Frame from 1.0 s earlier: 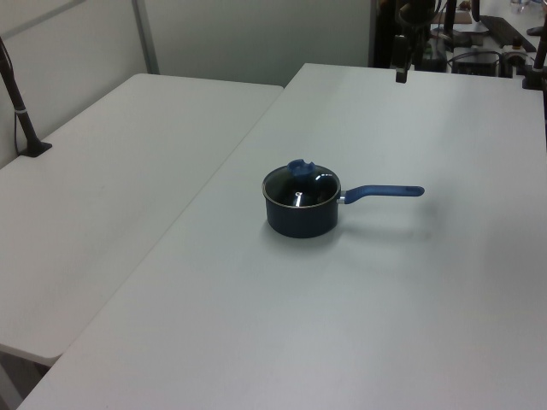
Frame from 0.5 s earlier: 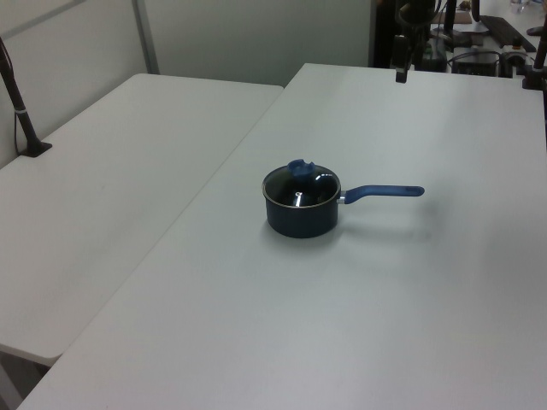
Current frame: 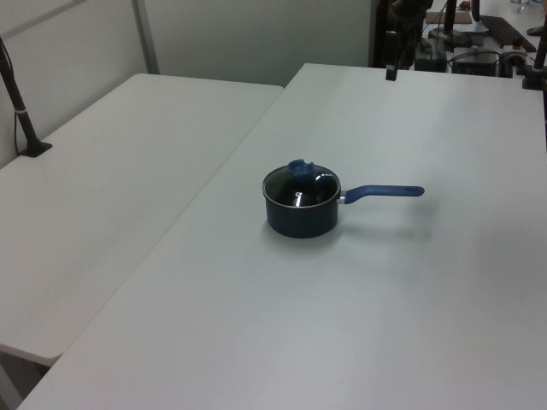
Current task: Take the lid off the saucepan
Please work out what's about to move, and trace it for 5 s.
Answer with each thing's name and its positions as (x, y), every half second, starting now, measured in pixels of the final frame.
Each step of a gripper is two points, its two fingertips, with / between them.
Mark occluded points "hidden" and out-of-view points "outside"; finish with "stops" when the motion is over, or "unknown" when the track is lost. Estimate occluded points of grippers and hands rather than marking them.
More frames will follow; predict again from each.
glass lid with blue knob: (302, 184) (302, 184) (302, 184) (300, 186) (298, 174) (334, 126) (379, 129) (403, 164) (409, 184) (408, 190) (408, 190)
gripper: (407, 66)/(391, 80) (357, 100)/(339, 115) (315, 155)/(295, 171) (304, 168)/(287, 182) (302, 159)/(288, 170) (334, 105)/(322, 116) (385, 104)/(376, 115) (406, 156)/(400, 169) (407, 169)/(402, 183) (410, 153)/(402, 172) (414, 66)/(403, 83)

